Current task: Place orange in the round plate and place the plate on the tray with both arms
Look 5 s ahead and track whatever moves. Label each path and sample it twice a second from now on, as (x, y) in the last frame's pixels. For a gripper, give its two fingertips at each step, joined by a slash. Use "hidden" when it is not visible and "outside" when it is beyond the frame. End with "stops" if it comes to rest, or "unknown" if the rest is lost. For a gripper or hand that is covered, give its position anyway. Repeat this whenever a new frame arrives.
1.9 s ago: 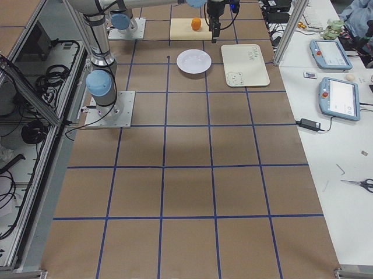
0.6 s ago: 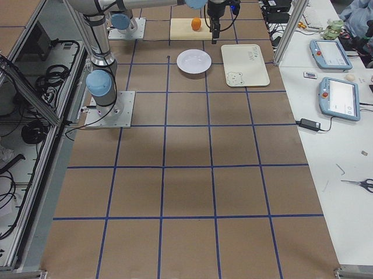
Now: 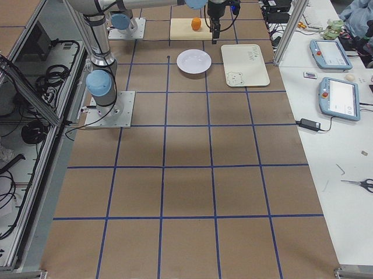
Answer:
orange: (196, 24) (196, 24) (196, 24) (196, 24) (196, 24) (196, 24) (196, 24) (196, 24) (196, 24) (201, 28) (207, 33)
left gripper: outside outside outside outside outside outside (194, 16)/(198, 22) (194, 19)/(198, 24) (194, 21)/(198, 26) (199, 26)/(204, 31) (204, 31)/(210, 36)

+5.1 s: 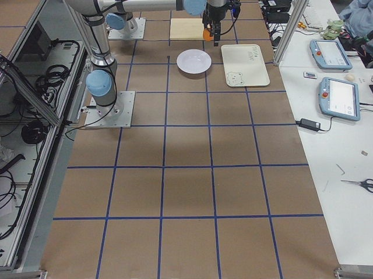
orange: (208, 34) (202, 50) (196, 65) (196, 65) (196, 65) hidden hidden hidden hidden hidden hidden
left gripper: (205, 32)/(211, 37) (201, 40)/(208, 46) (197, 47)/(205, 54) outside outside outside outside outside outside outside outside
right gripper: (216, 46)/(214, 35) (216, 46)/(214, 35) (216, 47)/(214, 35) (216, 56)/(215, 44) (216, 64)/(215, 53) (208, 69)/(208, 58) (201, 75)/(201, 64) (194, 80)/(194, 69) (193, 78)/(193, 69) (193, 78)/(193, 70) (194, 77)/(194, 72)

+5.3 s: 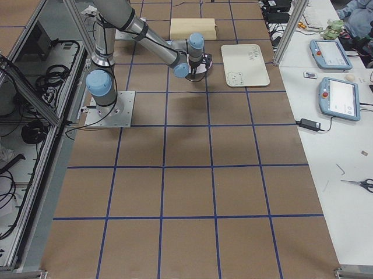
orange: hidden hidden (213, 53) hidden hidden hidden hidden (240, 56) stops
white round plate: (194, 61) (201, 56) (209, 51) (219, 51) (230, 54) (238, 56) (240, 59) stops
right gripper: (194, 76)/(194, 73) (201, 71)/(201, 67) (208, 65)/(208, 62) (219, 65)/(219, 62) (231, 67)/(231, 63) (240, 69)/(240, 64) (244, 72)/(242, 64) (242, 69)/(240, 59) (231, 57)/(227, 47) (220, 46)/(215, 35) (216, 44)/(211, 32)

